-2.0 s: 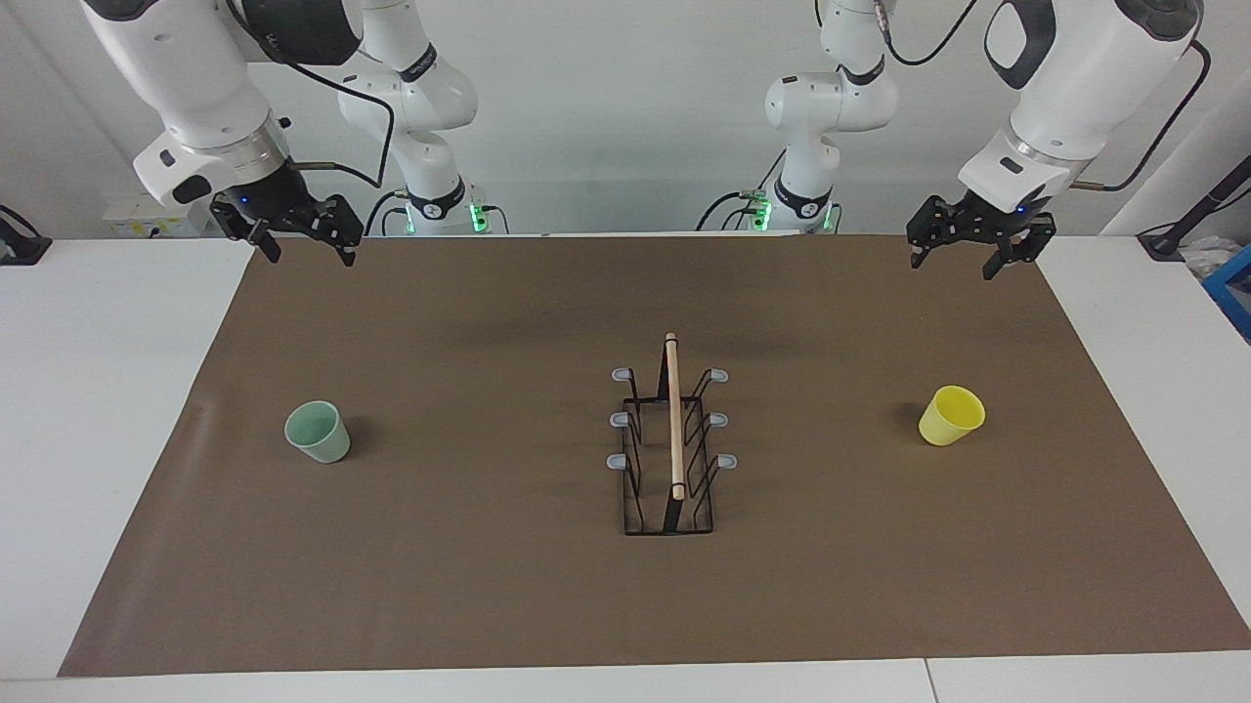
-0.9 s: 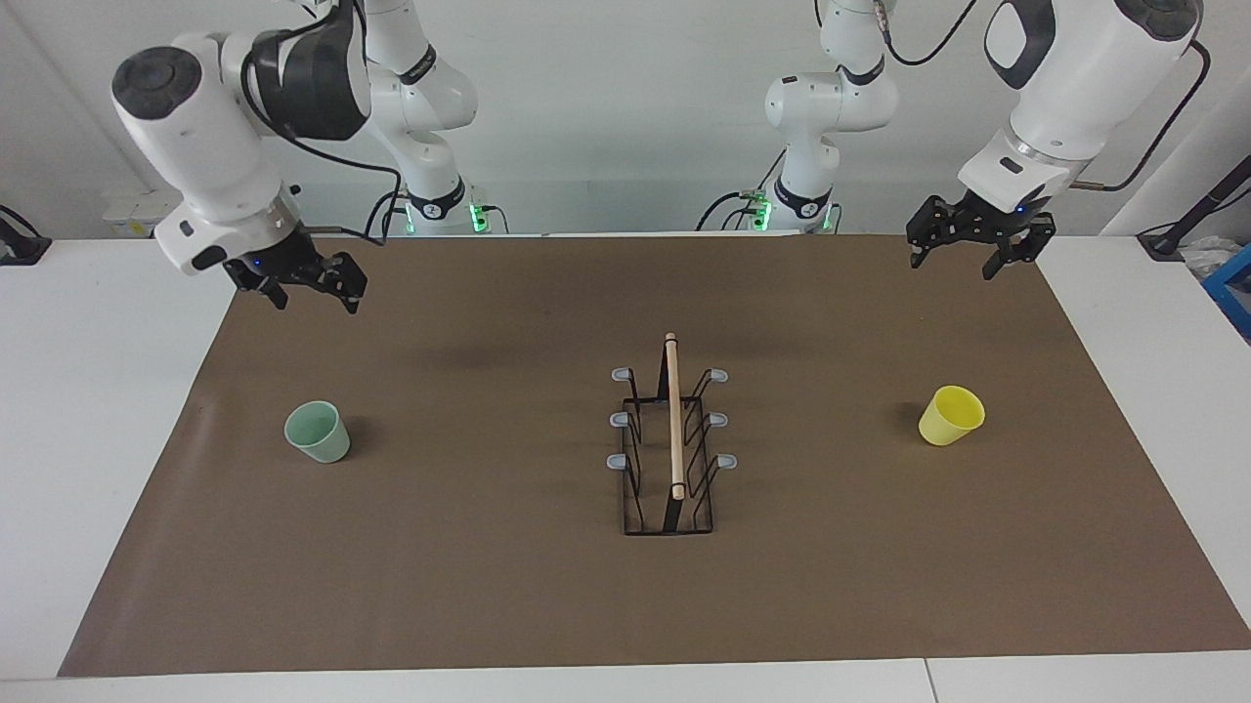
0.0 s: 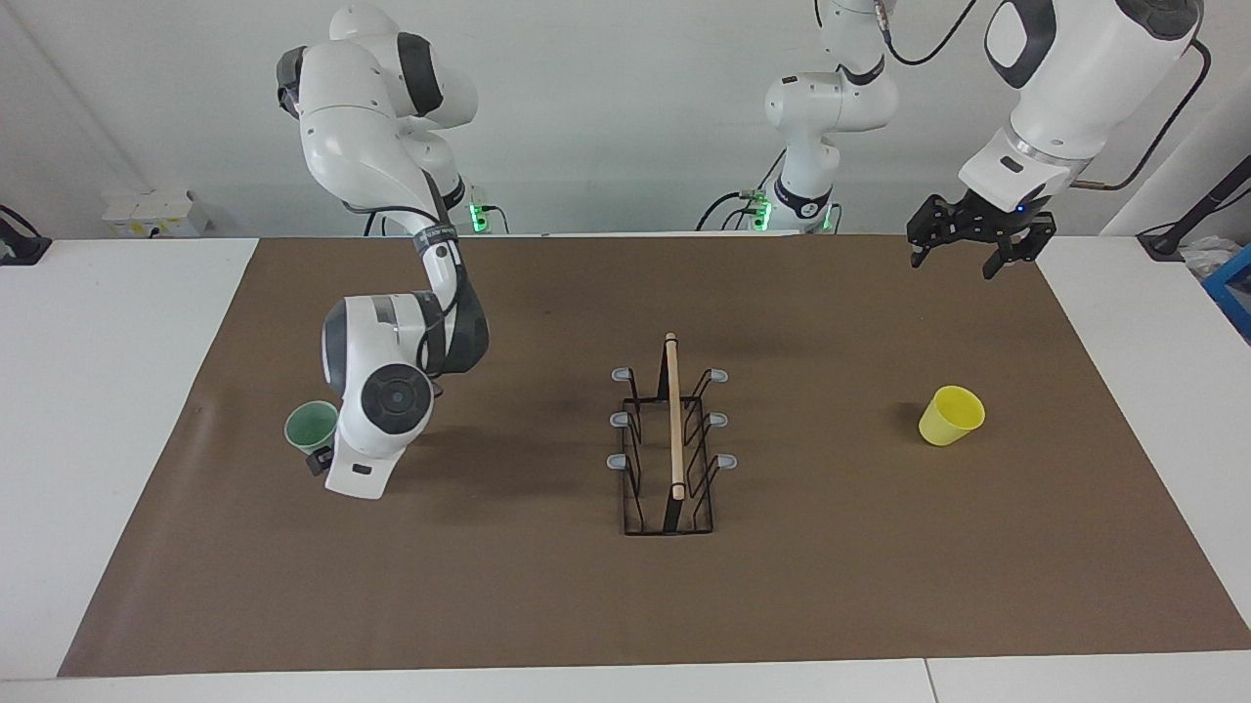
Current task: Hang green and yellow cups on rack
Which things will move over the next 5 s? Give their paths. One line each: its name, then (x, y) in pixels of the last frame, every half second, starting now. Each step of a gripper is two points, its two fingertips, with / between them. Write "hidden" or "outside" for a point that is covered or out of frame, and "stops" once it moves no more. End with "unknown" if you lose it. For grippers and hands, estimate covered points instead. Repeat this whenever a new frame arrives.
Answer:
green cup: (317, 432) (317, 432) (317, 430) (315, 427) (324, 421) (346, 407) (390, 405) (465, 397) (525, 381) (561, 361) (582, 343)
robot's left gripper: (919, 262)/(986, 272) (928, 267)/(995, 276) (948, 308)/(1012, 314) (955, 358)/(1010, 357) (963, 401)/(1006, 388) (989, 447)/(1007, 417) (1020, 451)/(1010, 412) (1012, 427)/(988, 389) (1009, 434)/(977, 391) (1002, 447)/(964, 405) (977, 449)/(942, 405)
robot's right gripper: (329, 461)/(385, 433) (330, 464)/(356, 418) (316, 461)/(333, 412) (312, 458)/(326, 413) (313, 452)/(325, 418) (353, 434)/(378, 404) (402, 428)/(432, 399) (461, 423)/(495, 393) (516, 412)/(548, 376) (563, 392)/(593, 355) (588, 362)/(620, 328)

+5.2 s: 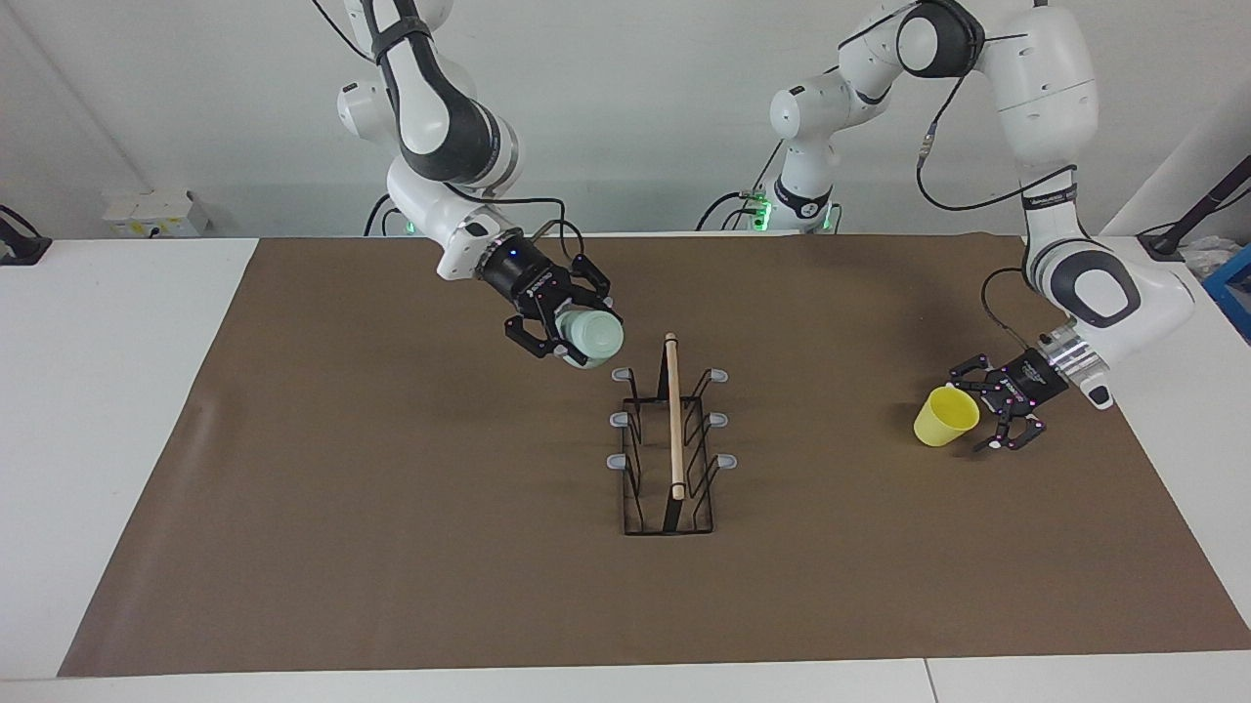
green cup: (590, 336) (613, 338) (627, 345) (630, 353) (630, 363) (623, 378) (622, 384) stops
yellow cup: (946, 416) (946, 418) (950, 422) (925, 410) (890, 387) (841, 375) (805, 376) (784, 360) (776, 353) (751, 362) (730, 372)
robot's left gripper: (968, 450)/(934, 406) (943, 450)/(920, 418) (952, 453)/(927, 421) (935, 446)/(918, 413) (905, 422)/(899, 390) (837, 406)/(853, 379) (795, 405)/(823, 380) (780, 386)/(809, 363) (780, 375)/(804, 354) (752, 387)/(775, 365) (729, 393)/(754, 371)
robot's right gripper: (594, 358)/(627, 326) (612, 353)/(643, 321) (626, 364)/(653, 331) (629, 371)/(656, 339) (631, 383)/(656, 352) (624, 396)/(649, 366) (606, 400)/(644, 360) (539, 389)/(586, 358) (431, 422)/(477, 398) (358, 444)/(402, 418) (305, 452)/(348, 421)

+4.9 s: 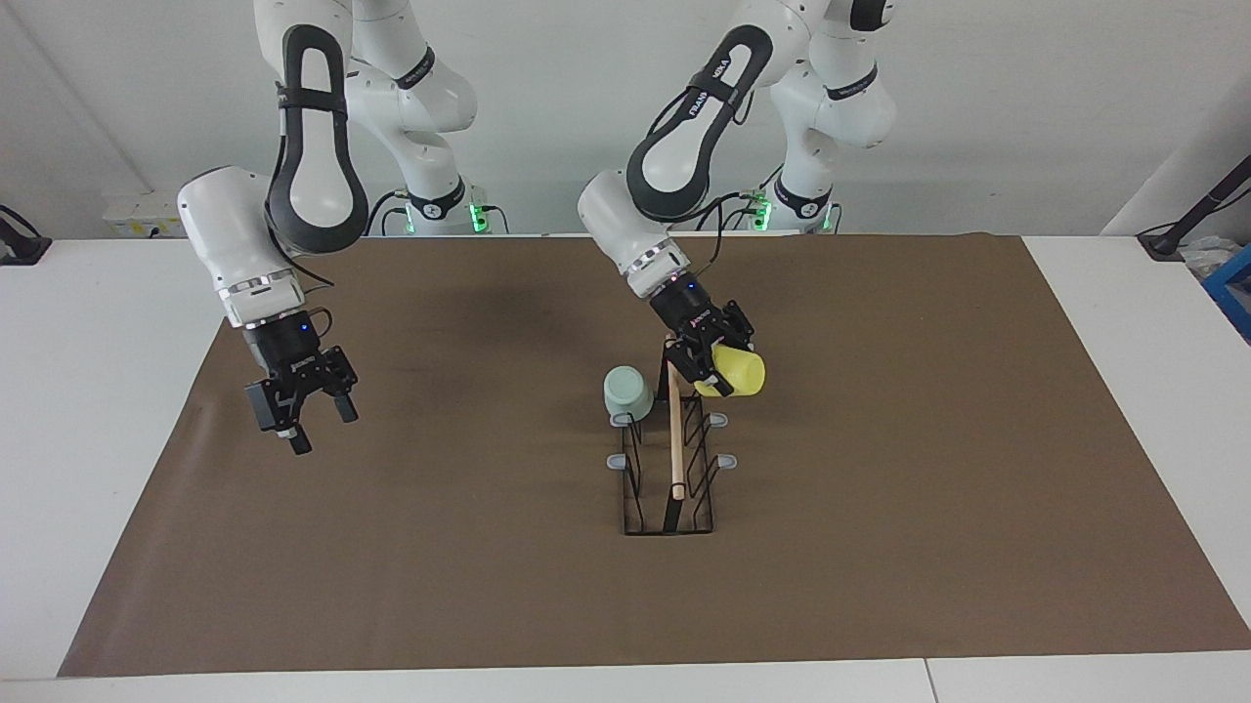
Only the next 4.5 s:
yellow cup: (731, 371) (726, 378) (721, 384) stops
robot's left gripper: (732, 394)/(757, 372) (713, 385)/(747, 355) (732, 371)/(772, 338) (788, 390)/(839, 360) (851, 394)/(910, 375) (894, 366)/(954, 357) (932, 344)/(994, 342) (940, 300)/(1007, 300) (927, 276)/(994, 279) (934, 258)/(1000, 262)
robot's right gripper: (309, 451)/(351, 422) (293, 451)/(340, 414) (284, 424)/(340, 386) (308, 376)/(374, 356) (272, 307)/(345, 303) (259, 266)/(327, 270) (264, 264)/(332, 267) (276, 268)/(346, 269) stops

